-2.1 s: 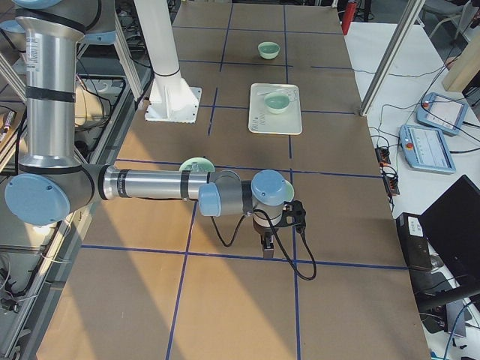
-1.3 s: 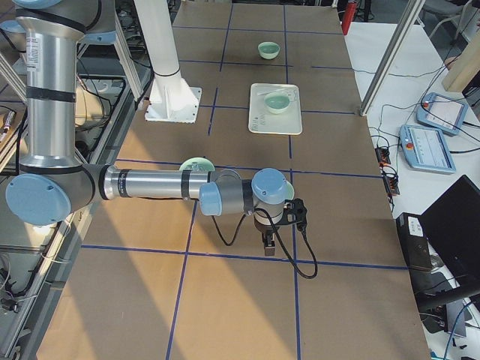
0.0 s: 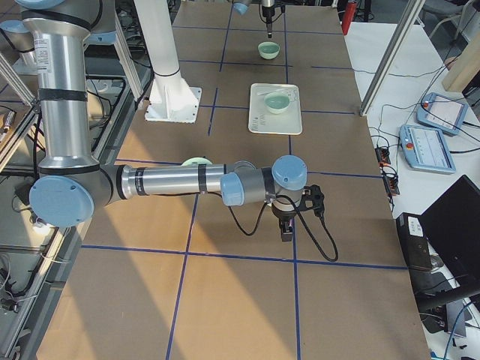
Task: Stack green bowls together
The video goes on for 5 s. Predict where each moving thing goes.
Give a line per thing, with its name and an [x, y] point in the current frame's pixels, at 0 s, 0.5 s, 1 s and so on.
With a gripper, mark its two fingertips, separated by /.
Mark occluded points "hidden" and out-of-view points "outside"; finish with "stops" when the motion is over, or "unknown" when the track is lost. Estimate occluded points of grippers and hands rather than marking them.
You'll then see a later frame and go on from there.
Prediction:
small green bowl: [269, 50] [269, 50] [269, 50] [268, 50] [268, 49] [270, 48] [273, 47] [275, 47] [275, 57] [274, 72] [272, 86]
robot's left gripper: [268, 33]/[269, 39] [269, 40]/[269, 46] [268, 45]/[268, 49] [268, 46]/[268, 49] [267, 45]/[267, 46] [266, 42]/[266, 42] [269, 42]/[269, 42] [272, 43]/[272, 43] [274, 49]/[274, 49] [271, 67]/[271, 67] [268, 82]/[268, 83]
robot's right gripper: [281, 211]/[284, 236] [281, 209]/[284, 234] [283, 205]/[285, 229] [284, 194]/[285, 217] [283, 185]/[283, 207] [281, 184]/[280, 203] [279, 195]/[278, 215] [278, 200]/[278, 213] [277, 203]/[277, 204] [284, 193]/[284, 194] [290, 187]/[290, 188]

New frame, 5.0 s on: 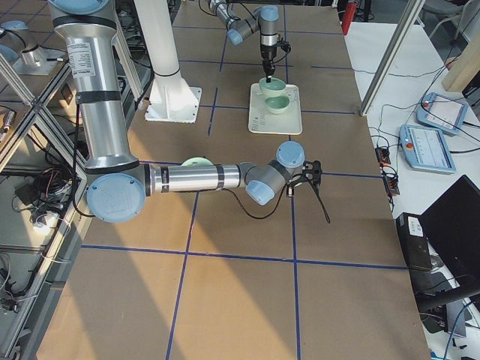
small green bowl: [272, 87] [274, 90] [276, 93] [279, 94] [278, 96] [277, 99] stops
robot's left gripper: [268, 83]/[268, 83] [268, 88]/[269, 88] [272, 89]/[273, 89] [274, 90]/[274, 90] [275, 89]/[278, 92] [278, 81]/[284, 86] [278, 63]/[282, 69] [282, 42]/[285, 48] [285, 30]/[286, 38] [288, 20]/[288, 29] [289, 18]/[289, 26]
robot's right gripper: [291, 187]/[290, 187] [291, 185]/[291, 185] [291, 184]/[291, 185] [291, 185]/[291, 185] [291, 184]/[291, 185] [297, 173]/[297, 174] [296, 137]/[296, 138] [286, 110]/[286, 111] [280, 103]/[280, 104] stops

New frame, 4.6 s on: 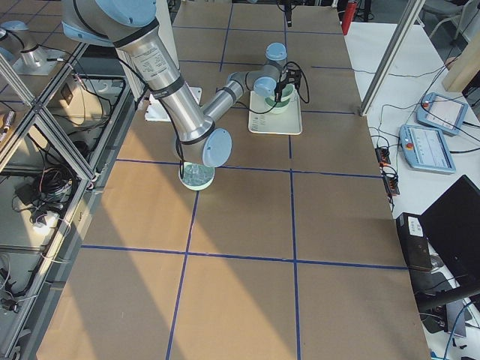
robot's left gripper: [289, 19]/[289, 27] [289, 18]/[289, 26] [289, 18]/[289, 26] [289, 18]/[289, 26] [289, 12]/[289, 20] outside/[287, 7] outside outside outside stops
robot's right gripper: [278, 101]/[278, 102] [278, 101]/[278, 101] [280, 99]/[279, 103] [283, 91]/[282, 105] [294, 95]/[293, 111] [289, 127]/[293, 144] [280, 174]/[289, 194] [271, 211]/[277, 237] [271, 217]/[276, 243] [270, 221]/[274, 247] [271, 230]/[276, 256]

